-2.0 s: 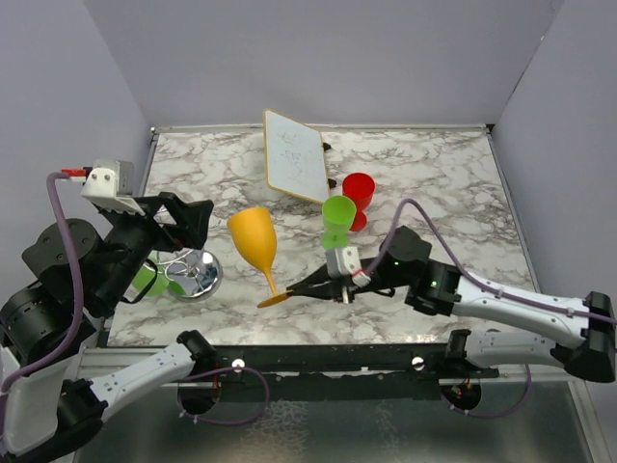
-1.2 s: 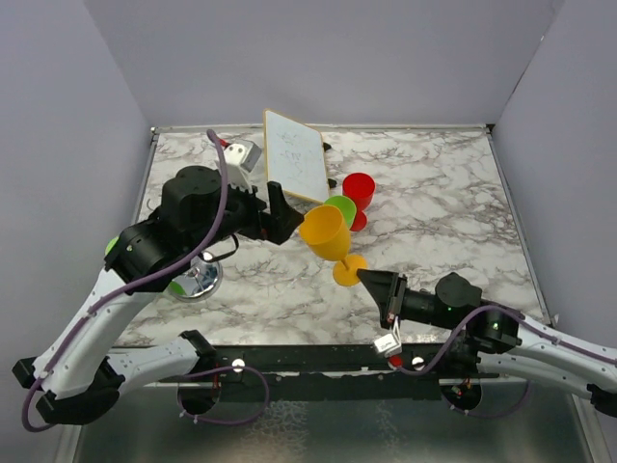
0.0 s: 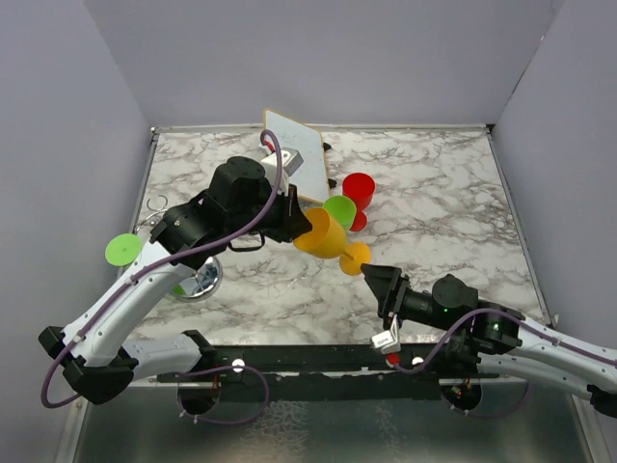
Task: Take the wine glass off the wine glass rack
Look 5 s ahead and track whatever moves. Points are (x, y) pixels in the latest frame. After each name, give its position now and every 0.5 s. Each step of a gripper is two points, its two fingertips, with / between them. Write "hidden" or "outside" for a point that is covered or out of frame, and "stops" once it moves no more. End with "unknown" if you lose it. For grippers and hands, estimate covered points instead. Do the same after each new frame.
orange wine glass: (328, 238) (296, 225) (295, 221) (296, 218) stops
robot's left gripper: (310, 226)/(311, 226) (276, 215)/(276, 215) (277, 220)/(278, 220) (281, 205)/(282, 205) (286, 207)/(287, 207) (285, 208)/(287, 208) (280, 204)/(292, 207) (253, 178)/(284, 184) (187, 182)/(231, 191) (161, 185)/(208, 192) (143, 188)/(191, 194)
robot's right gripper: (364, 278)/(360, 267) (360, 279)/(366, 254) (342, 236)/(372, 219) (376, 189)/(406, 191) (364, 175)/(393, 183) (378, 175)/(406, 182) (378, 176)/(406, 181) (364, 186)/(391, 184) (315, 210)/(333, 194) (243, 258)/(263, 234) (201, 281)/(217, 261)

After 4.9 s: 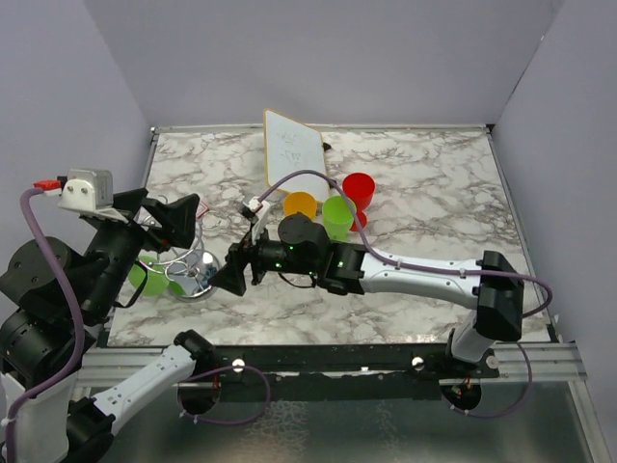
green wine glass: (144, 272) (144, 272) (144, 272) (144, 272) (144, 272) (144, 272) (145, 272) (150, 273) (161, 276) (176, 278) (189, 278)
chrome wine glass rack: (179, 247) (178, 247) (177, 247) (176, 247) (176, 247) (176, 247) (178, 247) (181, 246) (187, 243) (191, 241) (195, 239)
robot's left gripper: (148, 188)/(196, 194) (140, 190)/(189, 195) (139, 191)/(188, 196) (140, 191)/(189, 195) (142, 190)/(191, 195) (142, 190)/(191, 195) (143, 191)/(191, 195) (143, 191)/(191, 195) (143, 191)/(191, 195) (152, 188)/(199, 192) (165, 191)/(212, 194)
robot's right gripper: (209, 278)/(226, 257) (188, 277)/(199, 264) (180, 278)/(190, 266) (177, 283)/(191, 265) (172, 283)/(184, 267) (176, 278)/(184, 267) (185, 268)/(194, 257) (198, 259)/(208, 247) (214, 242)/(225, 230) (227, 226)/(237, 213) (235, 212)/(244, 198)

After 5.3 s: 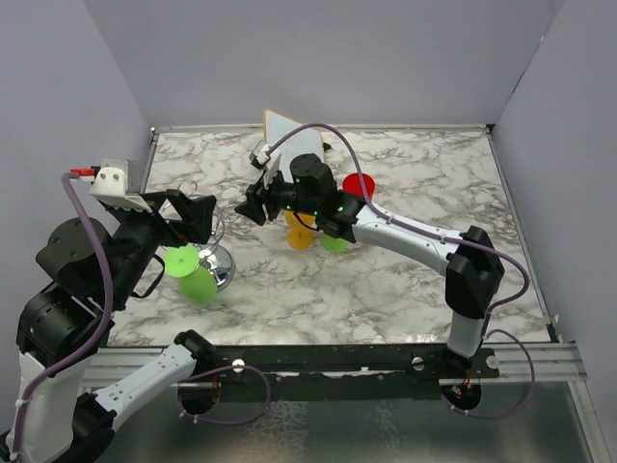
robot's right gripper: (237, 208)/(247, 193) (239, 204)/(252, 185) (256, 210)/(276, 185) (243, 299)/(245, 257) (214, 308)/(204, 272) (204, 288)/(193, 266) (197, 279)/(189, 265) (193, 272)/(189, 266) (191, 270)/(190, 268) (193, 272)/(191, 269) (193, 275)/(190, 269)

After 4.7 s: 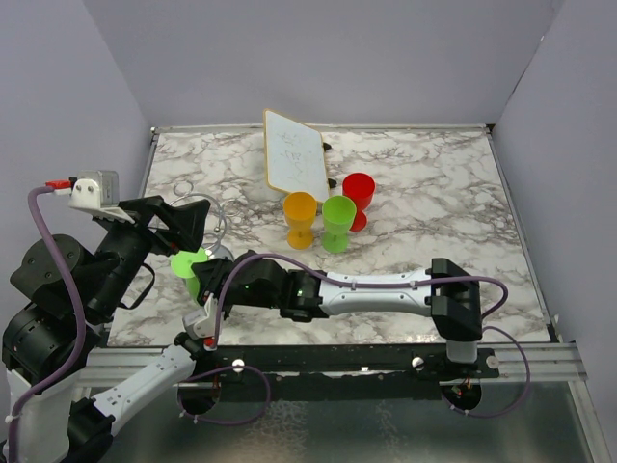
green wine glass: (201, 277) (201, 279) (201, 281) (208, 287) (240, 279) (291, 218) (315, 197) (328, 203) (336, 214) (328, 236) (314, 254)
robot's left gripper: (164, 195)/(208, 199) (164, 196)/(208, 199) (164, 195)/(208, 199) (166, 195)/(210, 198) (170, 193)/(213, 197) (182, 188)/(225, 192) (249, 186)/(281, 197) (302, 207)/(313, 209) (319, 217)/(319, 217) (319, 231)/(319, 231) (296, 253)/(297, 253)
robot's right gripper: (193, 274)/(190, 270) (193, 275)/(189, 270) (190, 273)/(189, 271) (198, 272)/(197, 270) (236, 274)/(235, 272) (328, 183)/(329, 181) (354, 182)/(355, 182) (363, 189)/(364, 188) (379, 194)/(388, 191) (398, 208)/(426, 194) (388, 198)/(415, 188)

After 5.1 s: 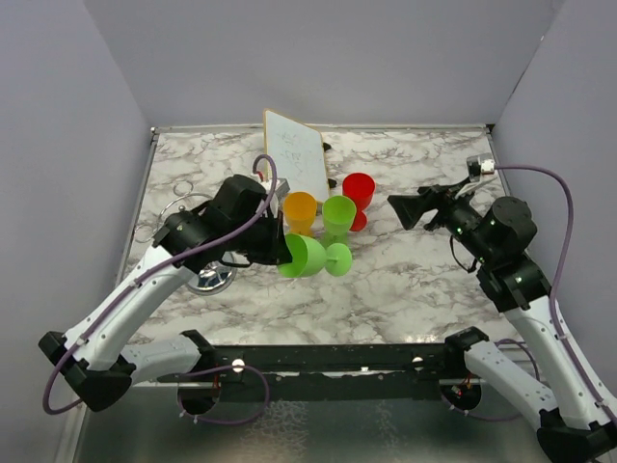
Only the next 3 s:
green wine glass: (311, 257) (309, 273) (317, 265) (321, 259) stops
robot's left gripper: (291, 259)/(291, 259) (291, 270)/(292, 270) (302, 261)/(303, 261) (304, 252)/(311, 256) (302, 229)/(324, 241) (268, 156)/(309, 170) (194, 138)/(237, 149)
robot's right gripper: (392, 195)/(420, 187) (407, 191)/(440, 183) (414, 193)/(449, 185) (414, 195)/(450, 188) (417, 194)/(455, 189) (434, 181)/(476, 177) (464, 167)/(511, 163)

